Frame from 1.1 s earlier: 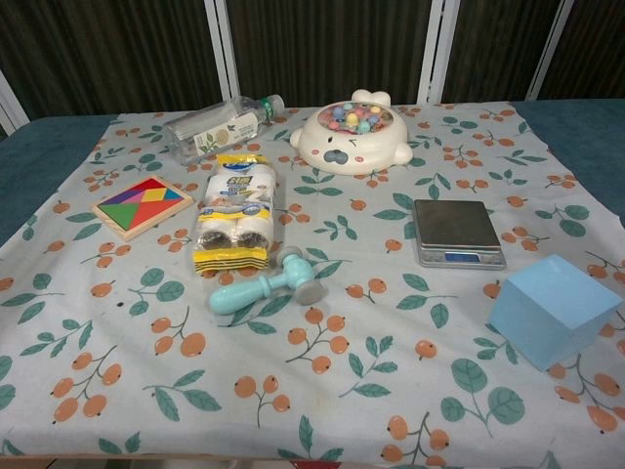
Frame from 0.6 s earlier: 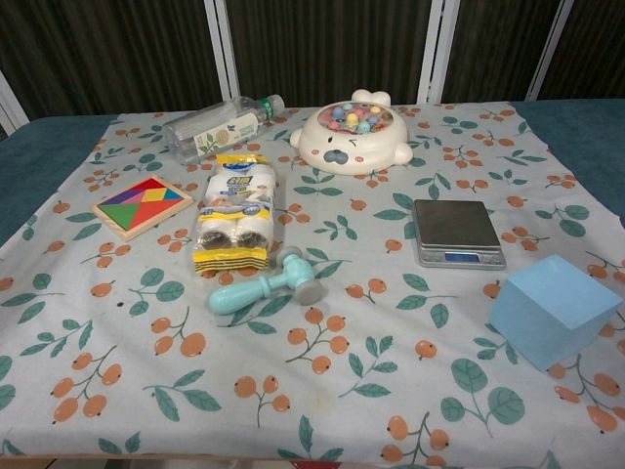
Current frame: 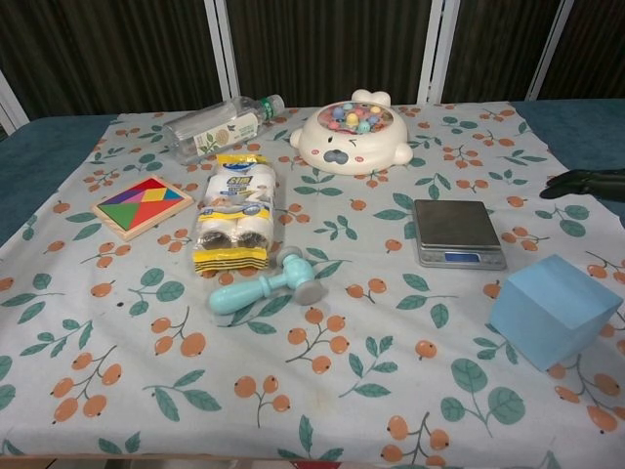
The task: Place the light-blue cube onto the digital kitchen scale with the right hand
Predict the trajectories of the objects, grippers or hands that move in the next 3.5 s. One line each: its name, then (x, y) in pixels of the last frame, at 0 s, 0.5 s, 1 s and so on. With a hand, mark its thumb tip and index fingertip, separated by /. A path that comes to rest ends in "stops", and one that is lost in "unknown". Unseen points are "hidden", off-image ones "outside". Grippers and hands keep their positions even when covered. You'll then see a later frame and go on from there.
light-blue cube: (554, 312) (539, 306) (529, 268) (538, 185) (490, 186) (470, 200) stops
right robot hand: (623, 308)/(540, 195) (554, 341)/(479, 238) (531, 303)/(500, 228) (530, 219)/(517, 149) (484, 212)/(475, 150) (495, 205)/(466, 113) (542, 176)/(516, 55) outside

